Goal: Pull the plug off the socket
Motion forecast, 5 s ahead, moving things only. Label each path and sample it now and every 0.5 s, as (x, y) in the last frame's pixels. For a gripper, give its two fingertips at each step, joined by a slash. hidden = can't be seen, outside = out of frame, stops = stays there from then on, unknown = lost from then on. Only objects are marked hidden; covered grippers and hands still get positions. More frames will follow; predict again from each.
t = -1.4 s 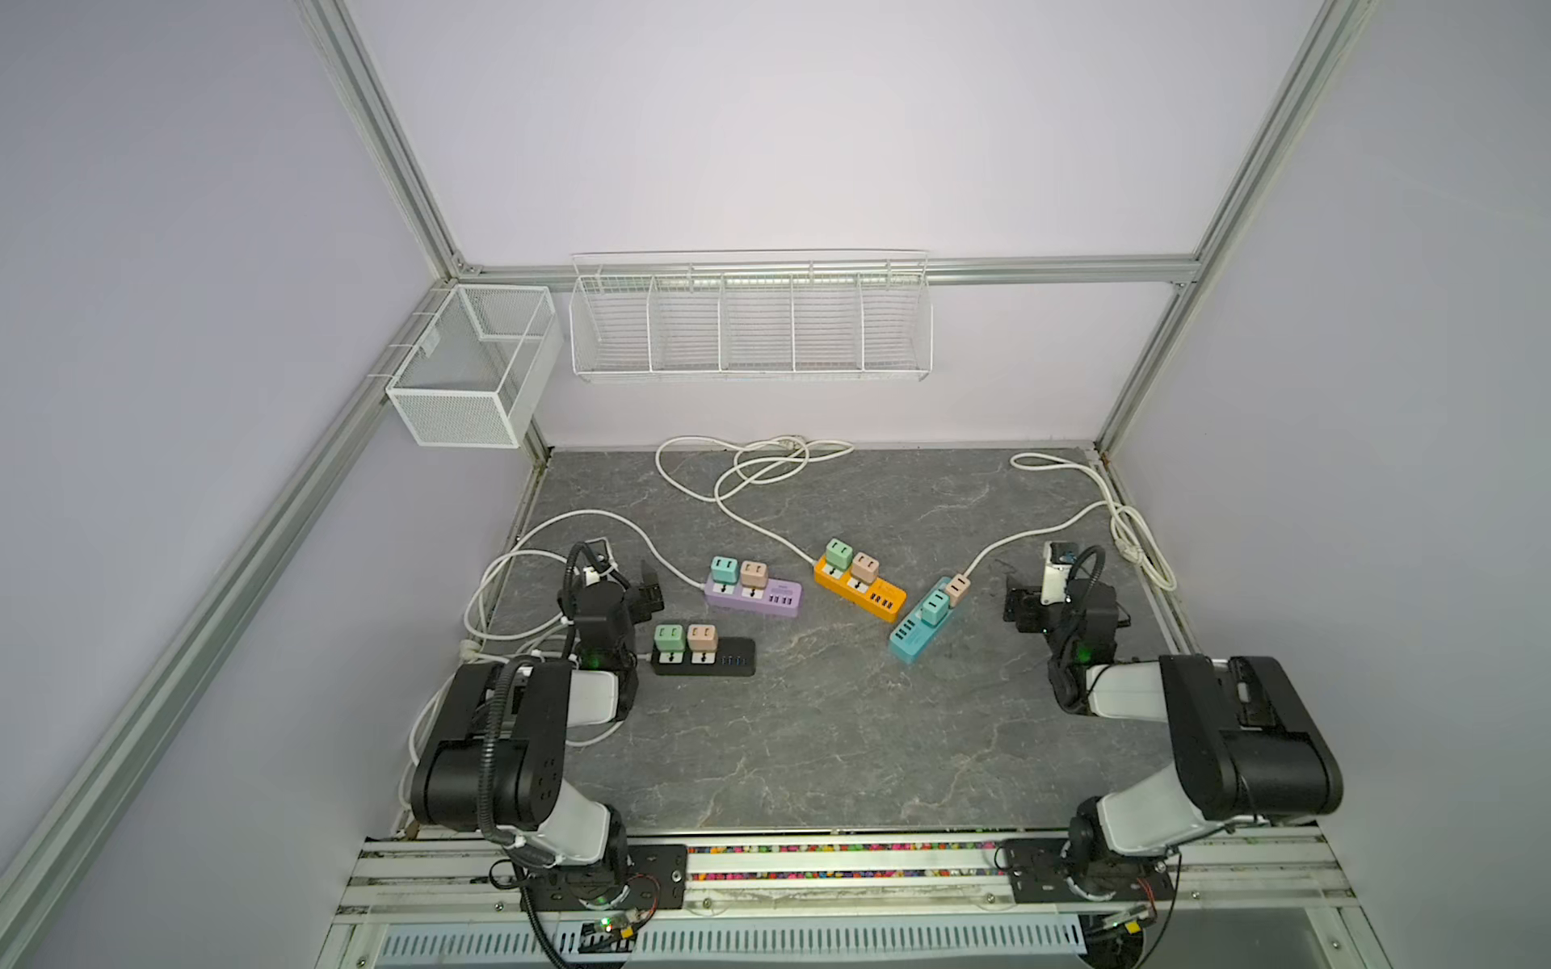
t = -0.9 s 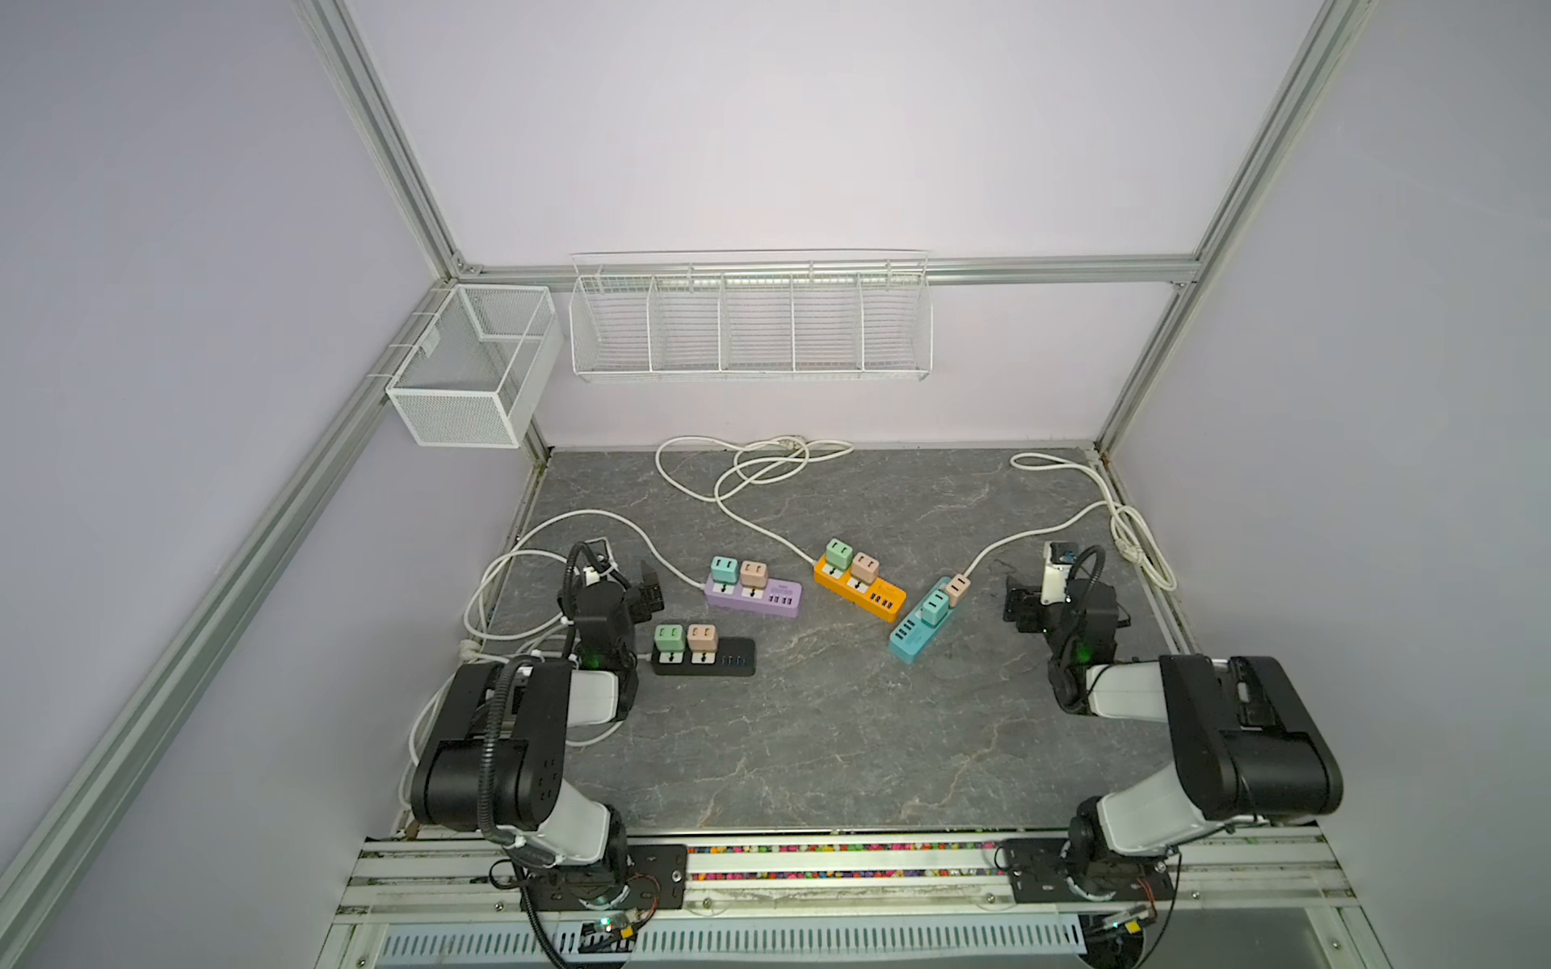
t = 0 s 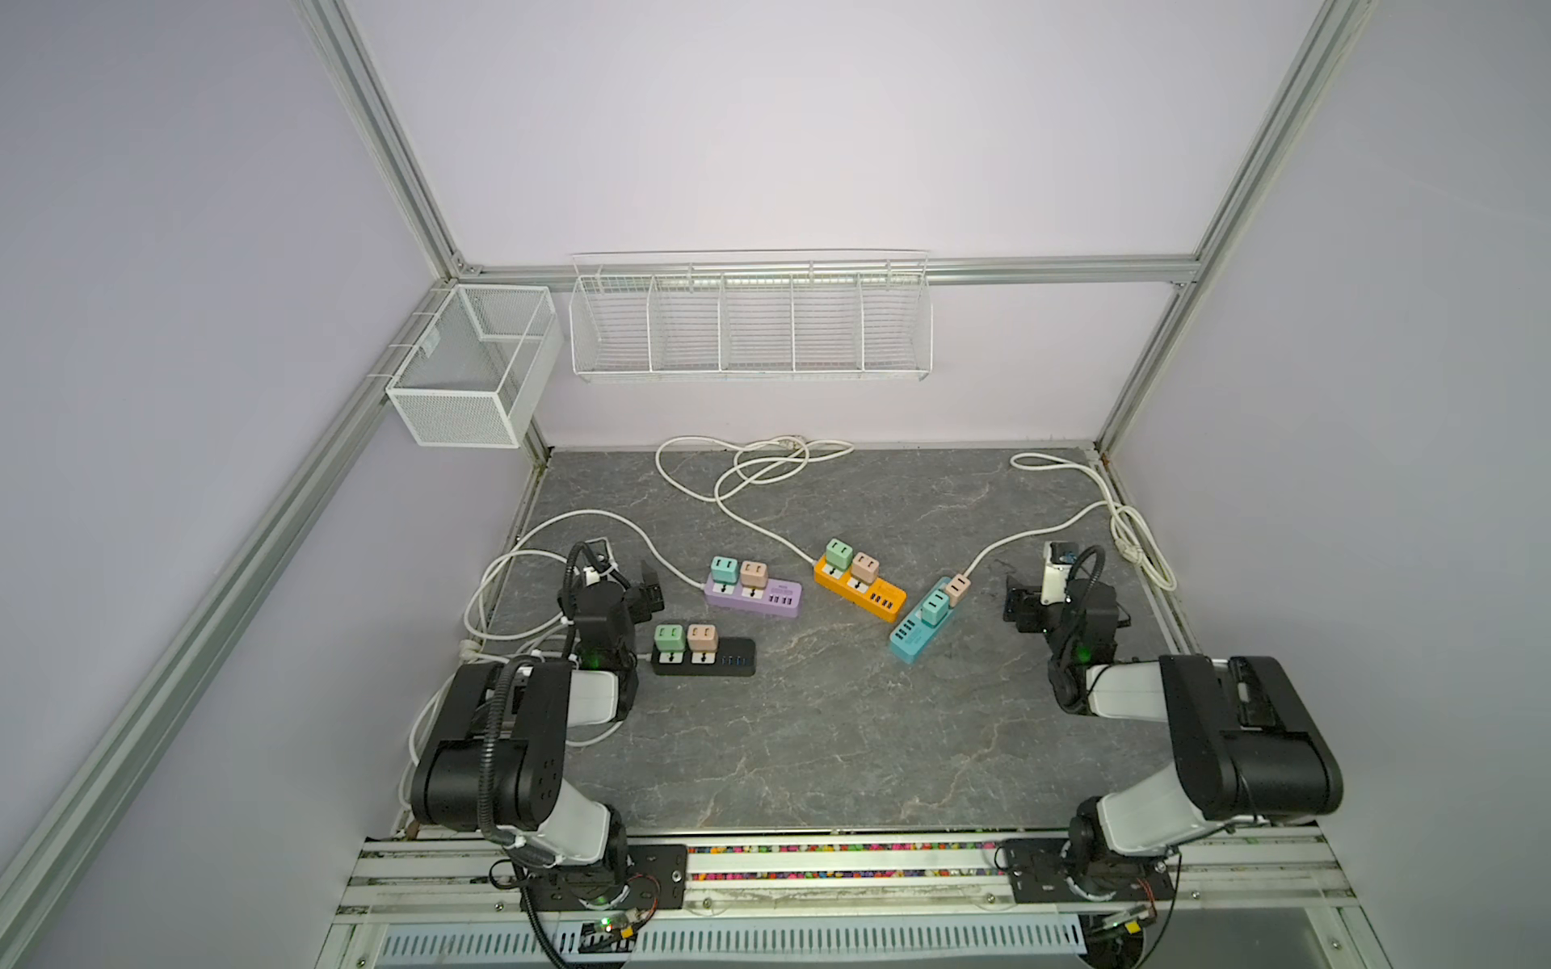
left gripper: (582, 569)/(650, 569) (595, 558)/(646, 576) (608, 546)/(642, 583) (633, 540)/(653, 586) (698, 571)/(712, 613) (811, 618)/(801, 659) (868, 621)/(858, 657) (907, 624)/(898, 656) (923, 628)/(917, 659) (951, 640)/(946, 670) (942, 638)/(937, 667)
right gripper: (1006, 618)/(1011, 579) (1015, 607)/(1023, 570) (1025, 597)/(1035, 562) (1021, 598)/(1029, 565) (994, 616)/(994, 586) (964, 637)/(957, 608) (961, 640)/(956, 610) (960, 643)/(955, 612) (961, 643)/(958, 611) (966, 636)/(972, 602) (965, 622)/(974, 586)

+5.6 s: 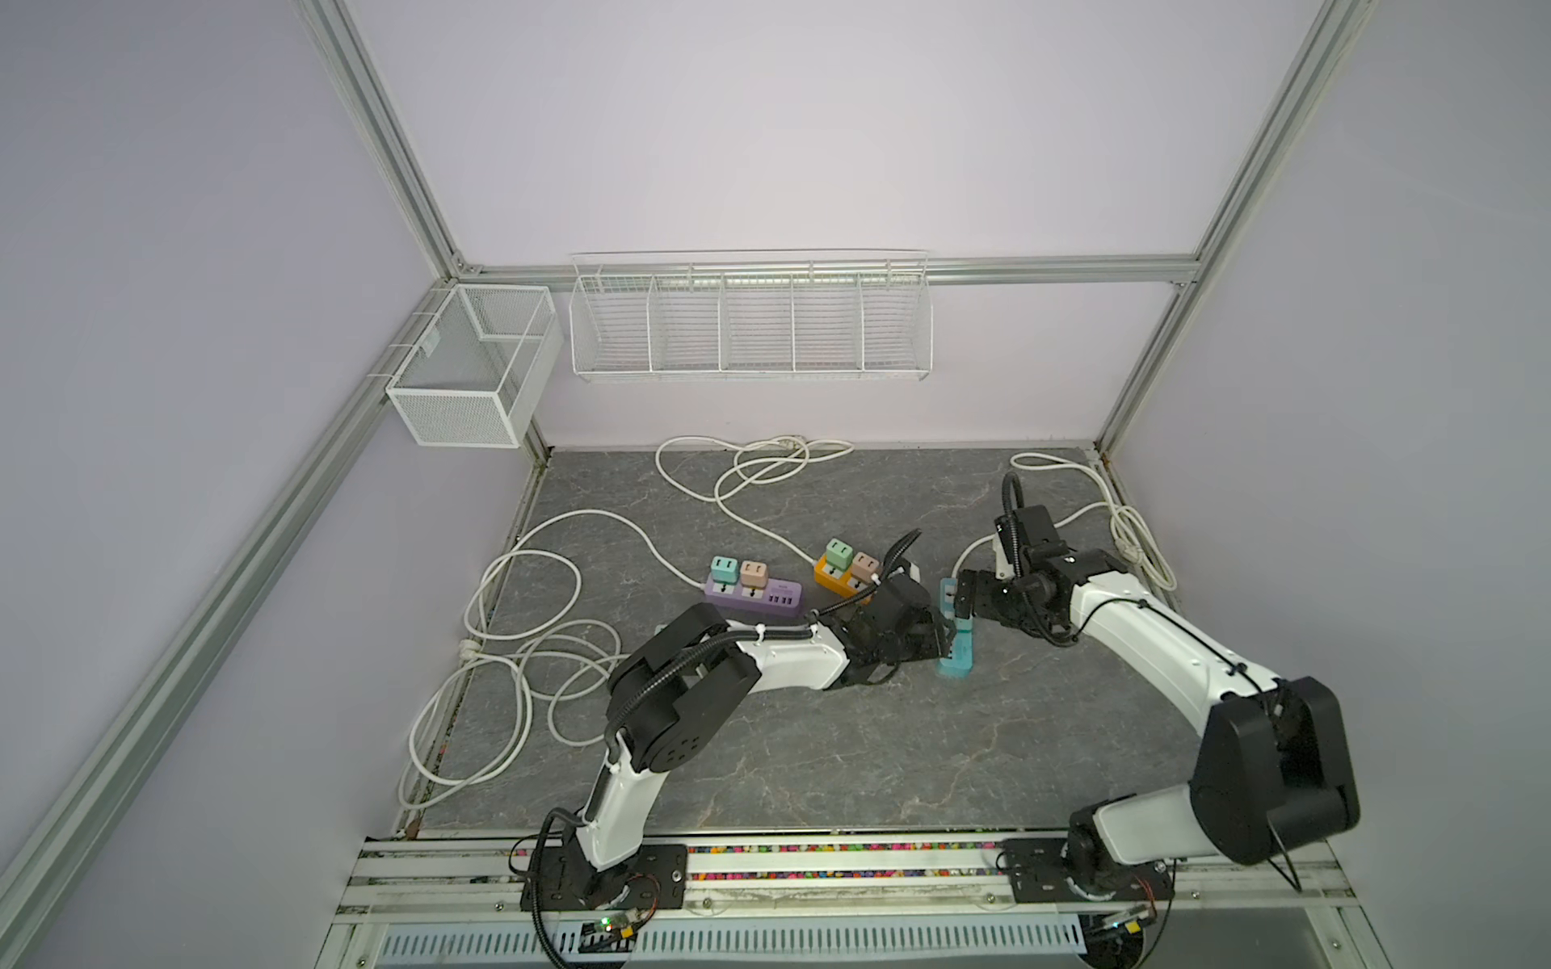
left gripper: (952, 625)/(948, 654) (950, 632)/(948, 659) (950, 632)/(948, 659) (950, 632)/(948, 659) (955, 632)/(952, 659) (955, 632)/(952, 659) (957, 632)/(955, 659) (957, 632)/(955, 659) (957, 632)/(955, 659) (951, 628)/(947, 659) (917, 627)/(914, 659)

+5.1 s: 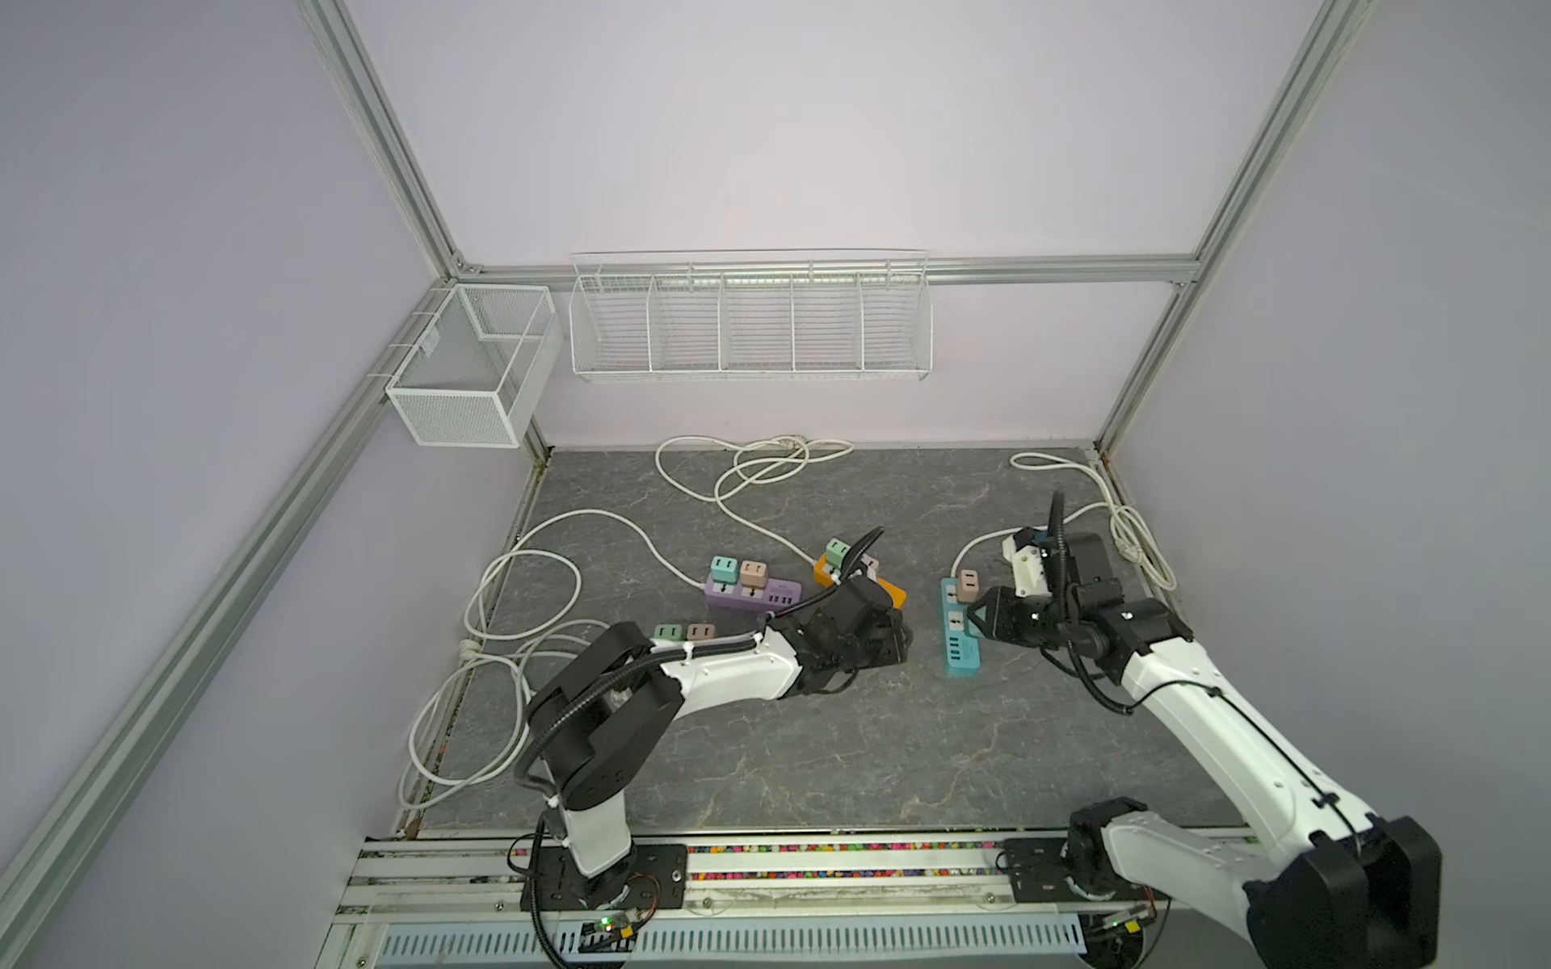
teal cube plug: (979, 615) (939, 659) (916, 674) (901, 678) stops
left gripper: (909, 627)/(906, 659) (876, 645)/(872, 680) (866, 649)/(862, 687) (865, 649)/(861, 688) (868, 649)/(863, 688) (877, 635)/(872, 676) (912, 621)/(905, 660) (934, 618)/(929, 651) (947, 618)/(942, 646) stops
right gripper: (977, 630)/(972, 606) (940, 670)/(930, 646) (918, 683)/(905, 661) (904, 686)/(889, 666) (902, 686)/(885, 664) (906, 673)/(899, 637) (947, 623)/(950, 587) (957, 605)/(960, 569) stops

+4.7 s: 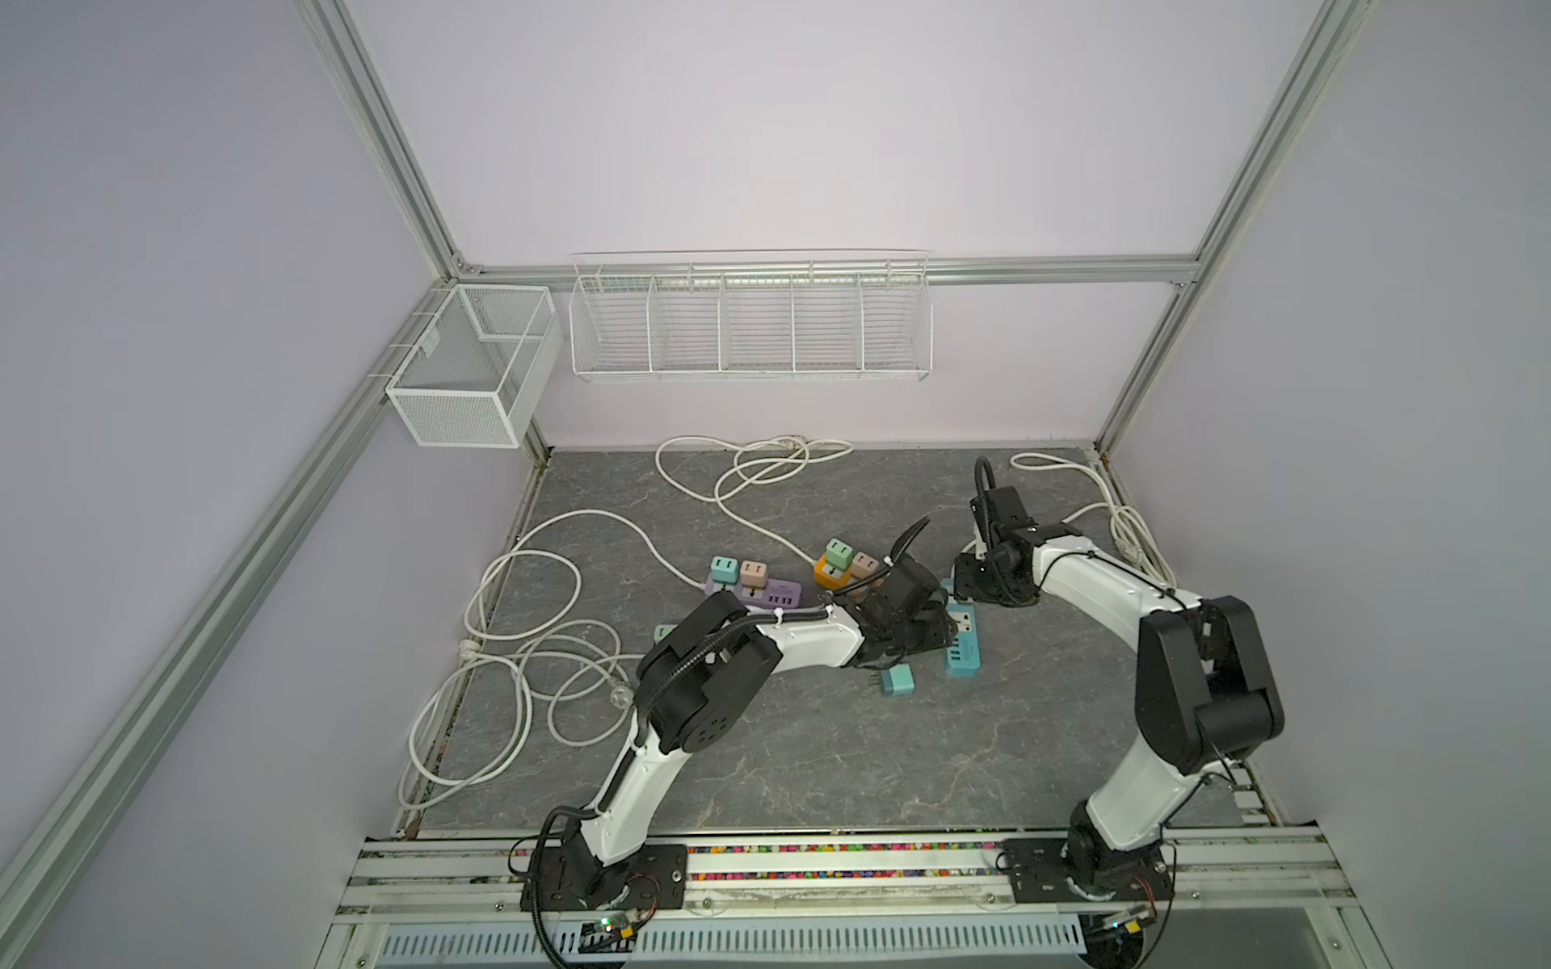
pink cube plug: hidden hidden hidden hidden hidden hidden hidden hidden (979, 613) (960, 655) (946, 687)
left gripper: (957, 618)/(952, 644) (959, 618)/(954, 642) (960, 618)/(955, 642) (960, 619)/(955, 643) (960, 620)/(955, 644) (960, 620)/(955, 644) (958, 618)/(955, 644) (938, 616)/(935, 646) (914, 613)/(911, 649) (890, 622)/(888, 663) (876, 629)/(875, 672)
right gripper: (957, 596)/(957, 572) (953, 594)/(955, 572) (952, 594)/(955, 572) (951, 591)/(953, 569) (950, 587)/(952, 565) (950, 584)/(952, 563) (973, 570)/(976, 548) (978, 591)/(977, 569) (977, 621)/(971, 600) (959, 667)/(948, 646) (947, 698)/(934, 679)

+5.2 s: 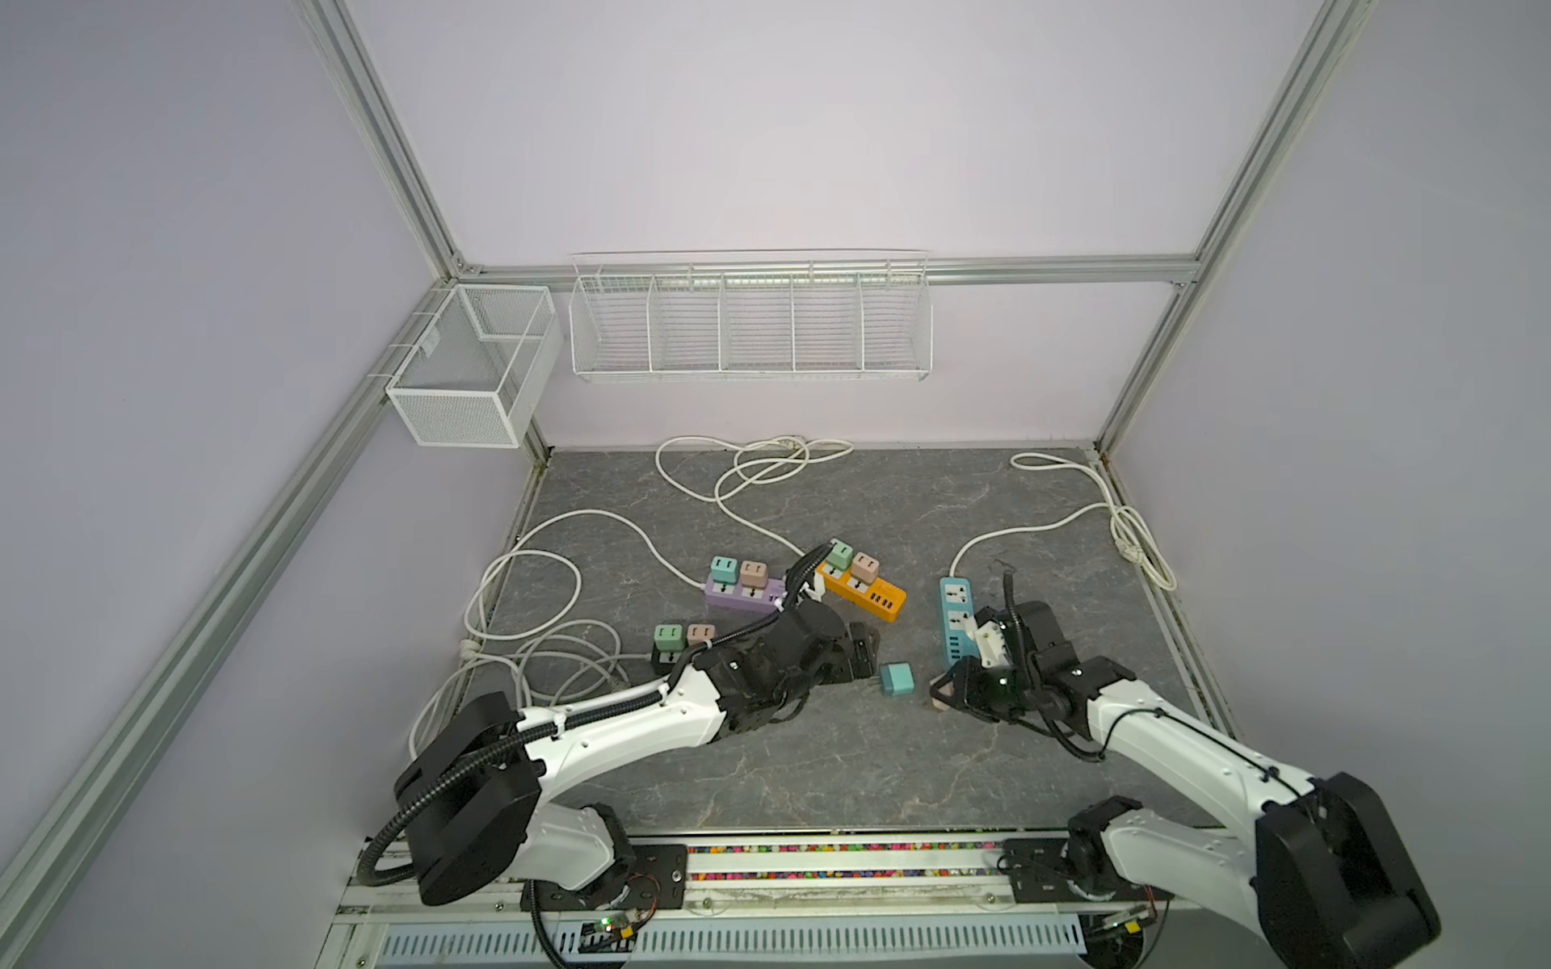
green cube plug: (838, 555) (838, 555) (838, 555) (838, 555) (838, 555) (836, 555) (832, 555) (829, 555) (833, 551) (843, 553) (872, 567)
left gripper: (872, 630)/(872, 673) (870, 630)/(870, 676) (866, 628)/(868, 674) (853, 620)/(858, 664) (830, 607)/(841, 647) (823, 604)/(834, 644) (819, 603)/(829, 644) (815, 601)/(825, 644) (810, 597)/(820, 642) (814, 596)/(822, 642) (824, 598)/(829, 643)
right gripper: (945, 705)/(931, 686) (943, 707)/(928, 688) (945, 704)/(934, 671) (931, 669)/(927, 637) (896, 615)/(900, 582) (881, 609)/(883, 576) (869, 610)/(867, 579) (857, 610)/(850, 581) (851, 612)/(842, 583) (859, 618)/(849, 589) (882, 636)/(872, 606)

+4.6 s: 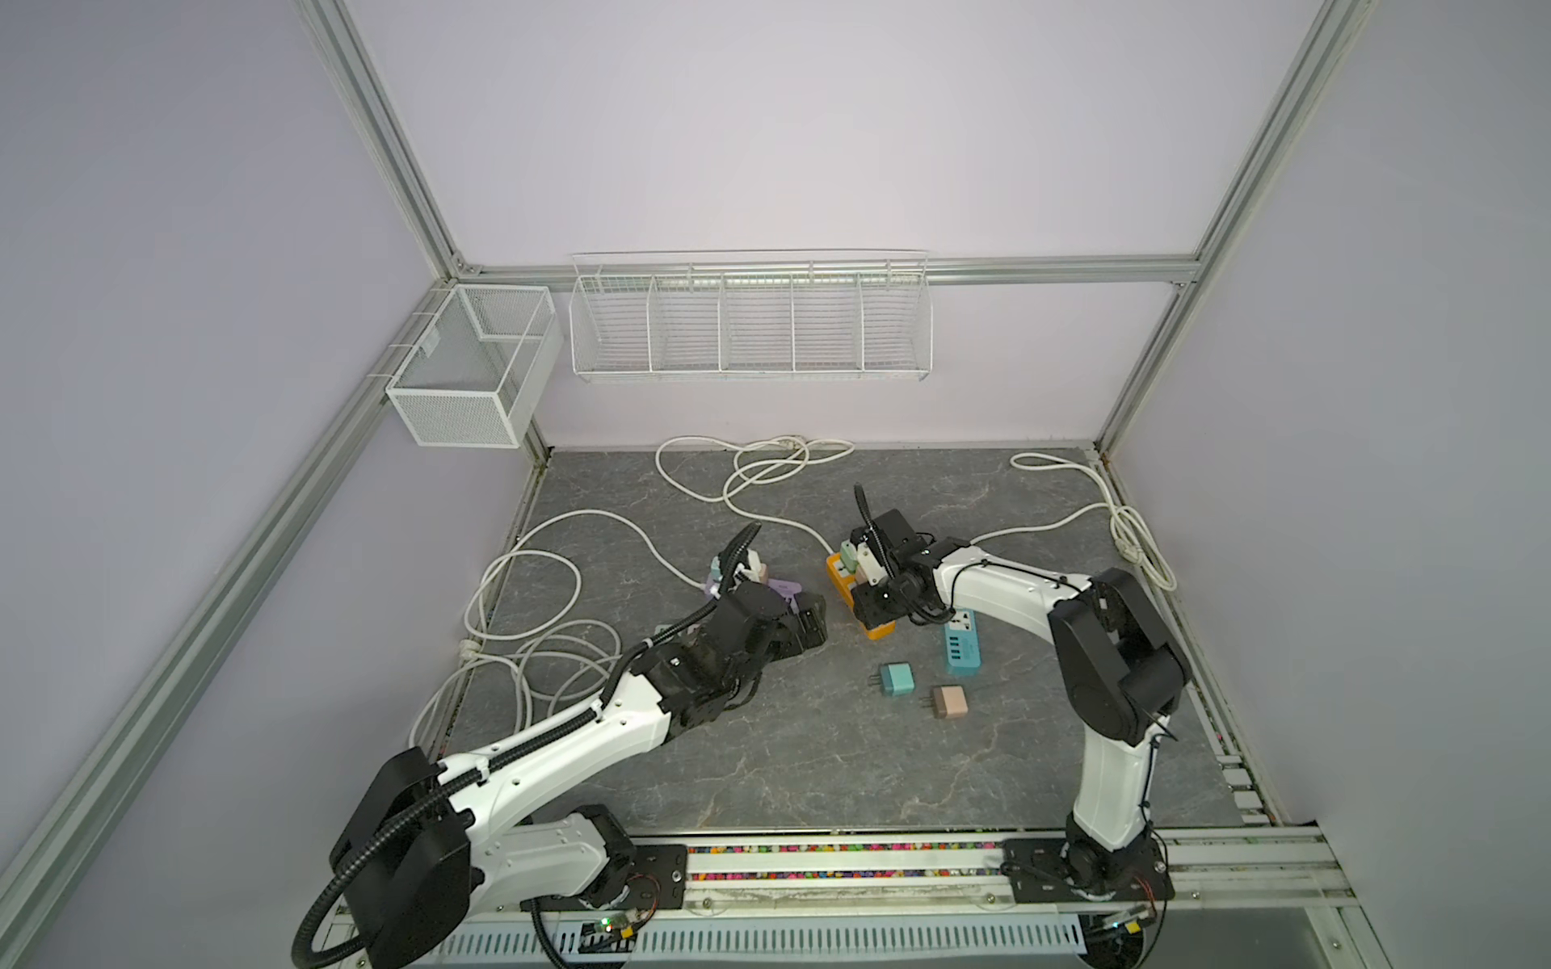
orange power strip: (860, 596) (885, 612) (909, 627) stops
green cube plug: (848, 555) (878, 570) (907, 584) (909, 581) (909, 581) (909, 581) (909, 581) (909, 581) hidden hidden hidden
left gripper: (817, 596)/(824, 642) (826, 598)/(830, 643) (834, 601)/(837, 644) (848, 599)/(851, 640) (877, 599)/(878, 631) (895, 606)/(895, 633) stops
right gripper: (863, 623)/(853, 594) (887, 639)/(877, 609) (909, 653)/(900, 621) (917, 636)/(912, 597) (918, 619)/(915, 582) (914, 618)/(910, 585) (911, 619)/(905, 589) stops

